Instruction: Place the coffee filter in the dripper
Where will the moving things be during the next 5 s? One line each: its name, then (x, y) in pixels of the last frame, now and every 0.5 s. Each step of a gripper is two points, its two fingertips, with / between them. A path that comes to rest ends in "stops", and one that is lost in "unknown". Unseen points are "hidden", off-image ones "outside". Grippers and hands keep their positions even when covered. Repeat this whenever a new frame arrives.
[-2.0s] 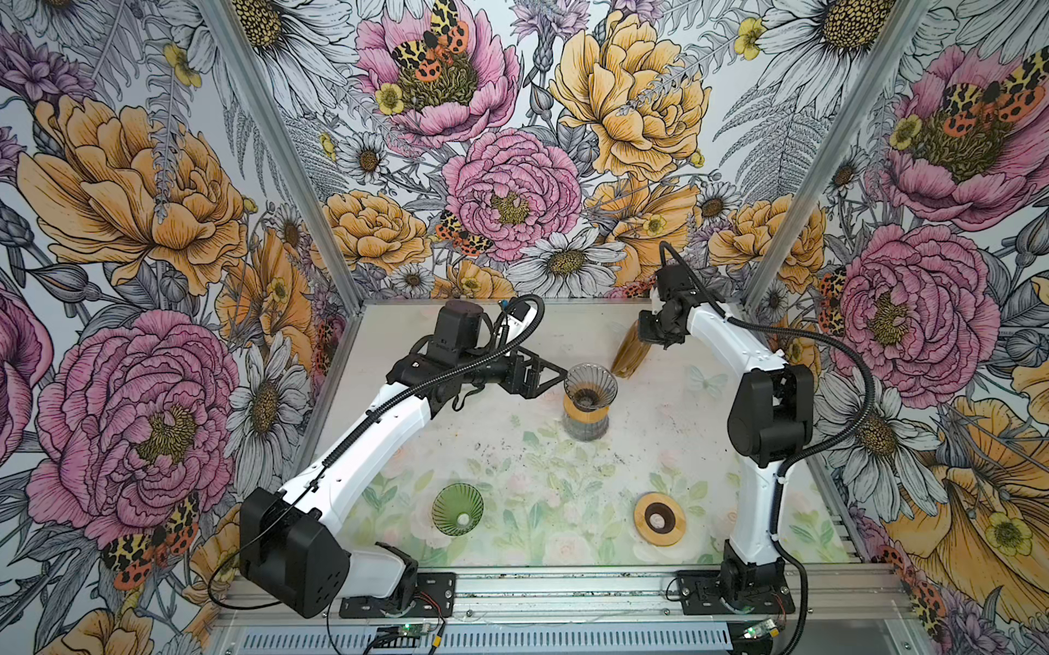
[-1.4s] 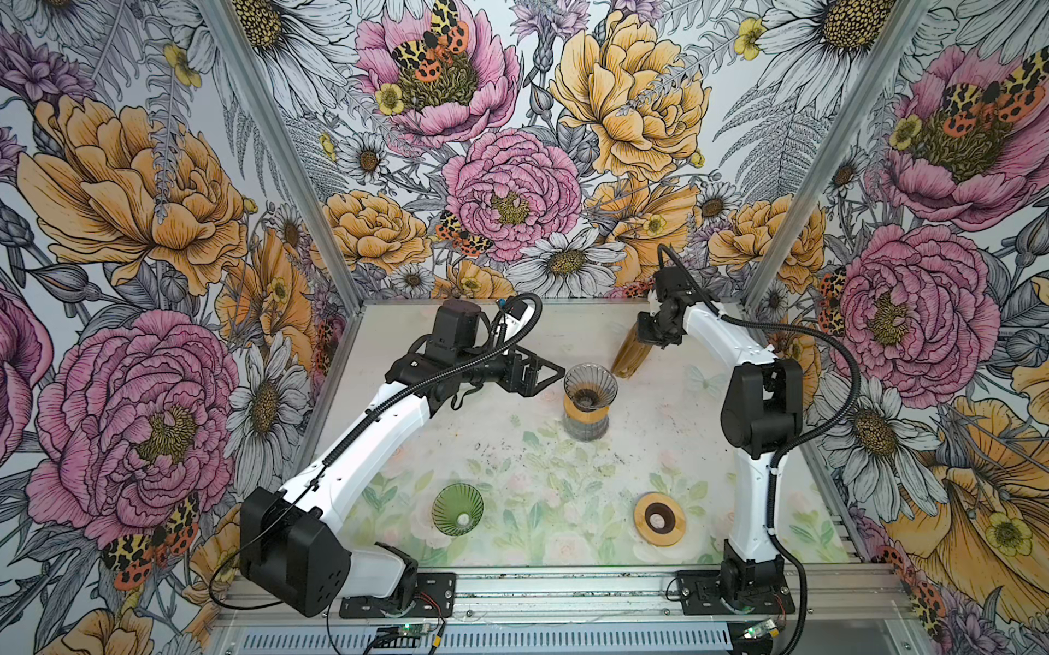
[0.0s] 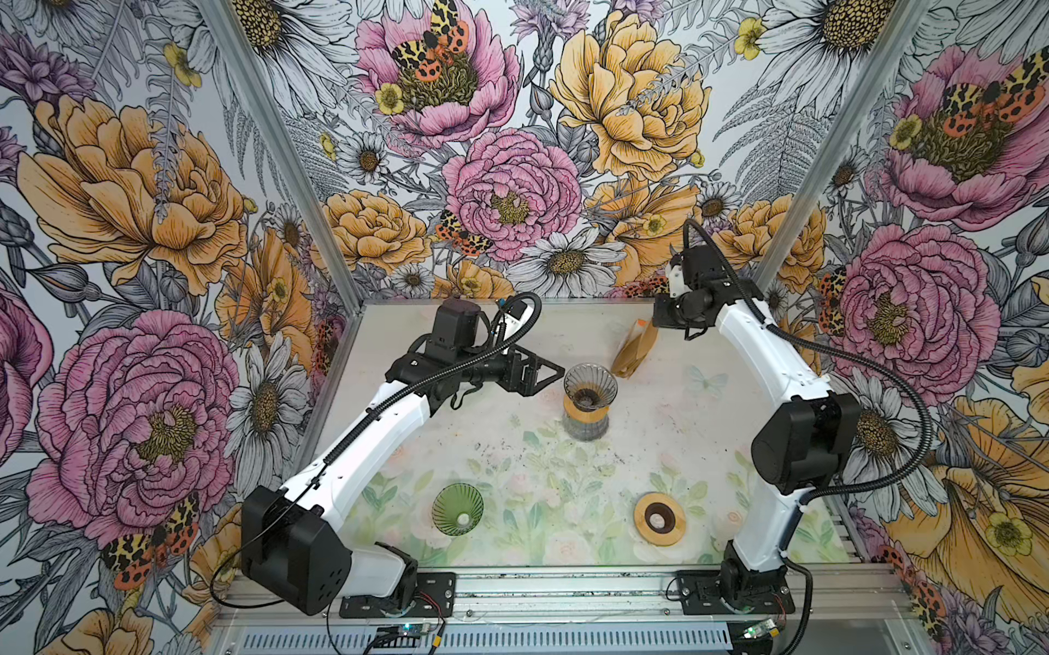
brown paper coffee filter: (634, 346) (639, 341) (625, 358) (611, 377) (600, 384) stops
robot's left gripper: (536, 358)/(563, 372) (537, 358)/(563, 373) (537, 358)/(563, 373) (537, 358)/(563, 373) (537, 358)/(563, 373) (546, 363)/(576, 378) (549, 362)/(589, 373) (544, 376)/(586, 382) (545, 381)/(587, 384) stops
robot's right gripper: (660, 317)/(661, 317) (661, 318)/(662, 318) (634, 347)/(635, 347) (618, 365)/(619, 365) (610, 365)/(615, 366) (612, 364)/(621, 365) (622, 369)/(646, 368) (601, 368)/(641, 367) (600, 368)/(640, 366) (606, 380)/(647, 375) (607, 386)/(647, 379)

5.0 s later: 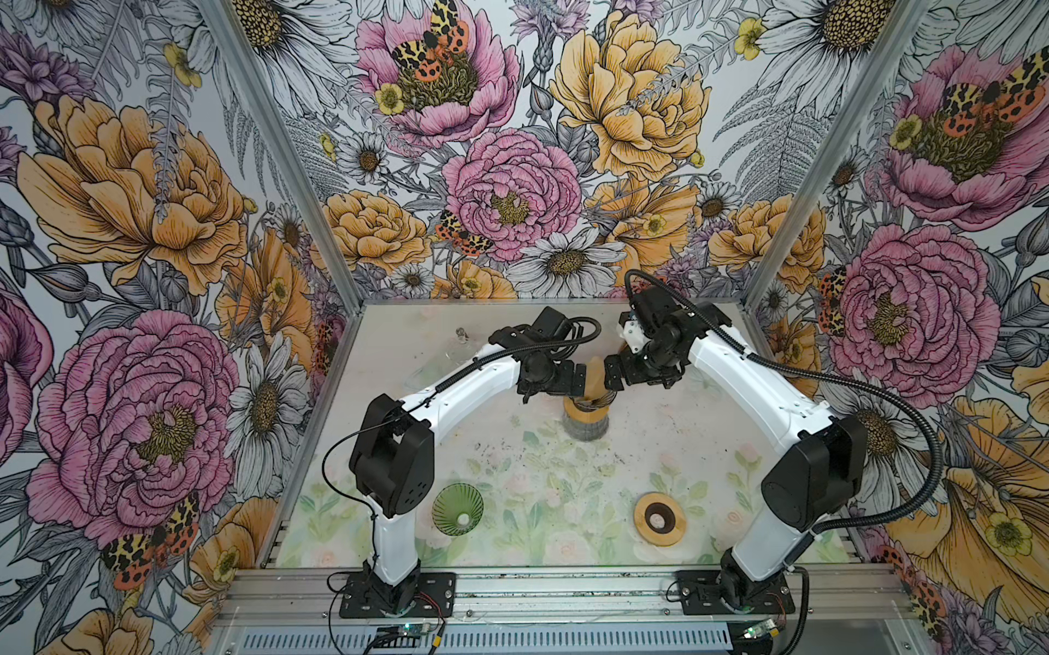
robot's right gripper: (607, 386)/(647, 379) (608, 390)/(648, 382) (604, 388)/(643, 381) (588, 383)/(626, 379) (590, 390)/(629, 386) (591, 396)/(629, 391) (593, 401)/(631, 395) (591, 395)/(627, 391) (600, 397)/(637, 394) (593, 396)/(628, 394) (594, 401)/(629, 398)

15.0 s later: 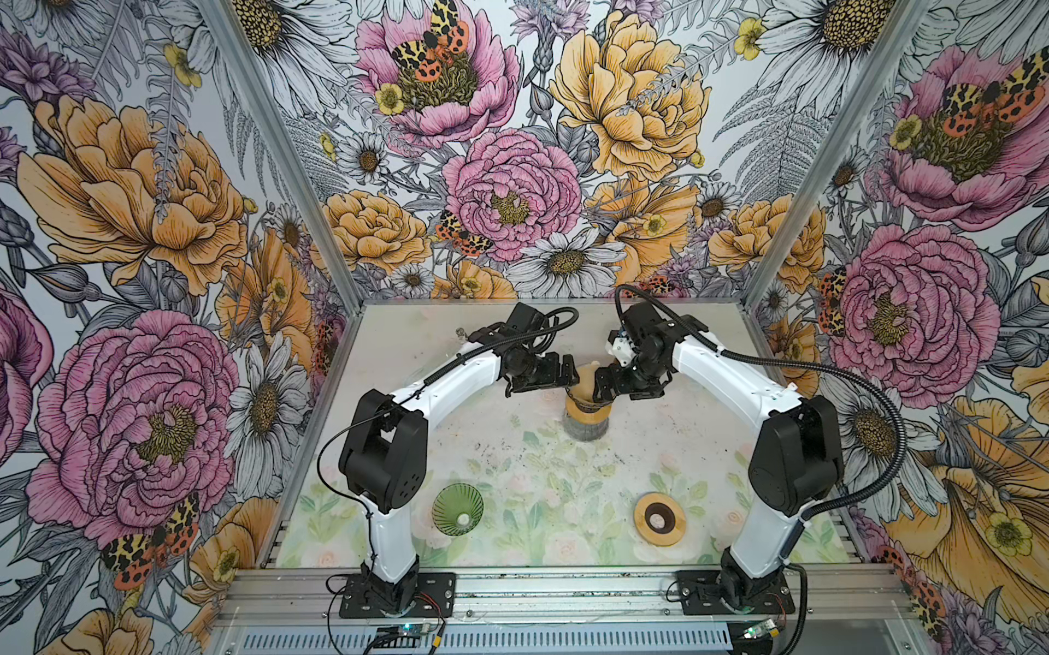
clear glass carafe: (469, 368) (469, 368) (469, 368) (469, 368) (469, 368) (469, 368) (469, 368) (469, 368) (469, 368) (474, 377) (486, 397)
robot's left gripper: (542, 385)/(578, 380) (548, 382)/(583, 377) (548, 378)/(584, 373) (532, 365)/(569, 360) (486, 358)/(524, 349) (468, 344)/(501, 343) (463, 358)/(490, 358) (469, 352)/(490, 353) (473, 355)/(486, 356) (477, 357)/(482, 358) (487, 378)/(491, 378)
robot's right gripper: (596, 399)/(632, 397) (597, 398)/(633, 396) (595, 381)/(630, 382) (606, 374)/(643, 373) (623, 379)/(663, 376) (630, 380)/(669, 378) (627, 381)/(665, 379) (624, 384)/(661, 383) stops

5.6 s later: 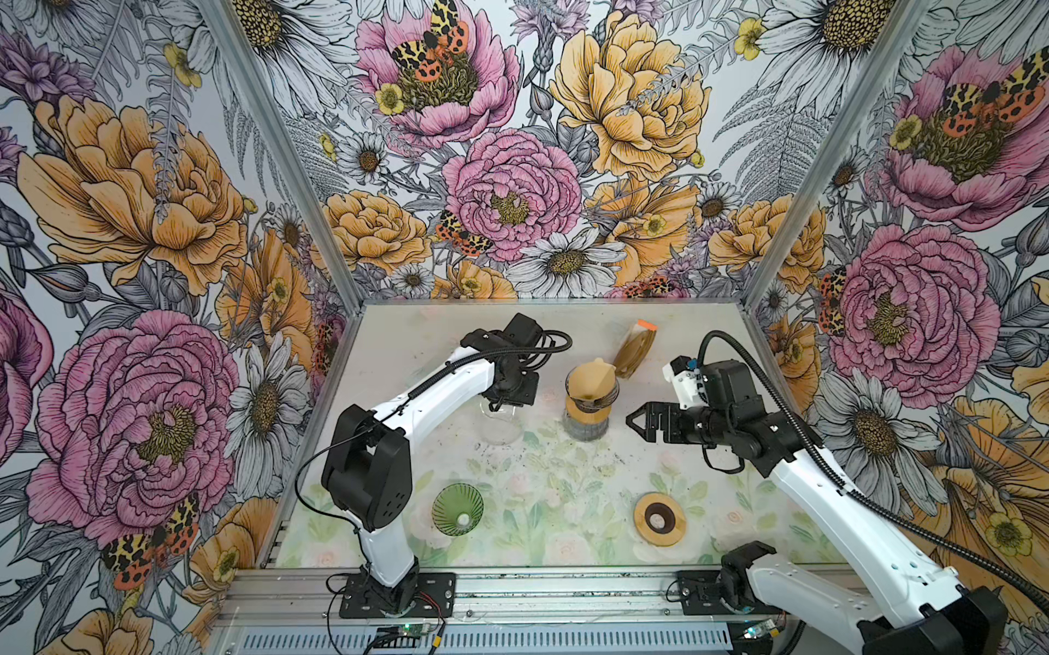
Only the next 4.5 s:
wooden ring holder: (659, 519) (659, 519) (659, 519) (659, 519) (659, 519) (659, 519) (650, 513) (632, 496) (614, 474) (593, 449)
robot's left gripper: (516, 398)/(521, 399) (517, 394)/(528, 395) (494, 388)/(535, 389) (495, 383)/(528, 389) (500, 392)/(532, 398) (502, 392)/(533, 398) (502, 391)/(532, 397) (502, 391)/(532, 397) (530, 420)/(562, 418) (554, 430)/(573, 426)
robot's right gripper: (628, 420)/(663, 422) (630, 436)/(665, 439) (628, 468)/(654, 469) (640, 503)/(667, 505) (662, 512)/(690, 518) (667, 513)/(693, 519) (657, 515)/(676, 519) (643, 503)/(657, 506) (623, 473)/(635, 475) (599, 446)/(611, 446)

